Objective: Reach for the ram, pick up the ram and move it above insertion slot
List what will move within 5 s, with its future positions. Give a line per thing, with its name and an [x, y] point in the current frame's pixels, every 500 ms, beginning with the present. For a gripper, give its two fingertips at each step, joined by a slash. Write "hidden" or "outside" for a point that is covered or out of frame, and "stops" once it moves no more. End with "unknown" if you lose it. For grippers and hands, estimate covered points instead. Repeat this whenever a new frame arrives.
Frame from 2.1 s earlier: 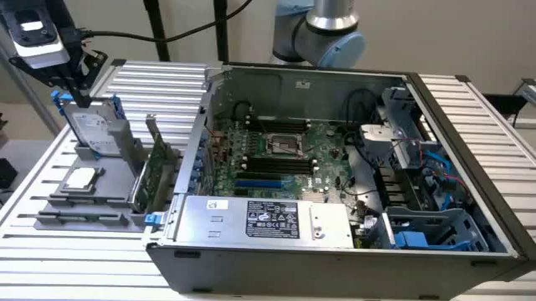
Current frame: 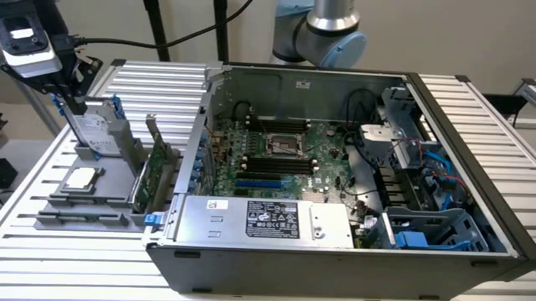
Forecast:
gripper: [81, 113]/[81, 112] [75, 122]/[74, 122] [68, 133]/[68, 133] [61, 142]/[61, 142] [55, 150]/[54, 150] stops

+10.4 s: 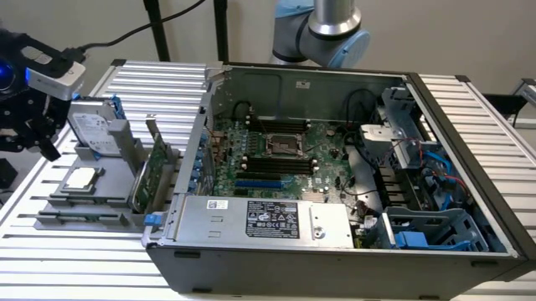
gripper: [53, 156]/[53, 156] [53, 157]/[53, 157] [54, 158]/[53, 158] [54, 159]/[54, 159] [54, 160]/[54, 160] [55, 160]/[54, 161] [54, 161]/[54, 161] [57, 157]/[52, 165] [60, 158]/[52, 168] [62, 162]/[55, 172] [65, 166]/[58, 176]

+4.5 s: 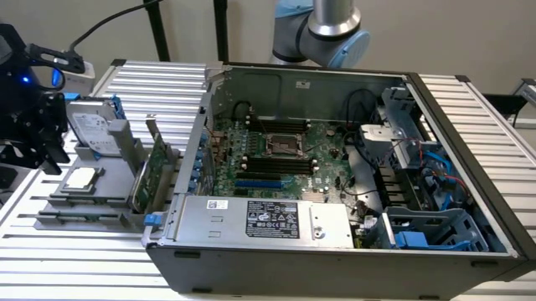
gripper: [62, 162]/[55, 172] [65, 166]/[58, 176] [66, 171]/[59, 182] [67, 178]/[60, 188] [69, 183]/[62, 194] [71, 187]/[65, 198] [73, 190]/[67, 201] [76, 193]/[70, 204] [78, 197]/[72, 208] [80, 201]/[74, 211] [82, 204]/[76, 215]

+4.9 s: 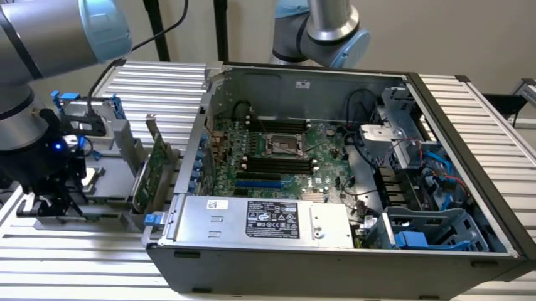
green RAM stick: [80, 217] [80, 217] [80, 217] [80, 217] [80, 217] [80, 217] [80, 217] [79, 217] [78, 215] [75, 210] [70, 202]
gripper: [81, 204]/[76, 214] [83, 207]/[78, 218] [85, 210]/[80, 221] [86, 212]/[80, 223] [86, 214]/[81, 224] [85, 216]/[82, 221] [84, 218]/[83, 220] [84, 218]/[83, 220] [83, 216]/[82, 218] [79, 212]/[78, 214] [73, 205]/[72, 207]

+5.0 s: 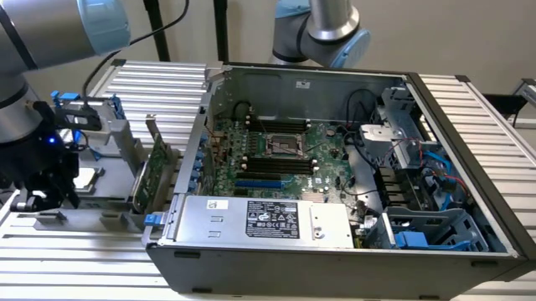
green RAM stick: [70, 202] [66, 195] [61, 186] [59, 178] [61, 170] [69, 163] [82, 157] [96, 153] [110, 149] [125, 145] [141, 141]
gripper: [73, 205]/[72, 207] [67, 197]/[66, 199] [63, 189]/[62, 191] [61, 180]/[60, 182] [64, 171]/[63, 173] [73, 163]/[71, 166] [86, 158]/[85, 160] [101, 154]/[100, 156] [116, 149]/[115, 151] [131, 144]/[130, 147] [147, 140]/[146, 143]

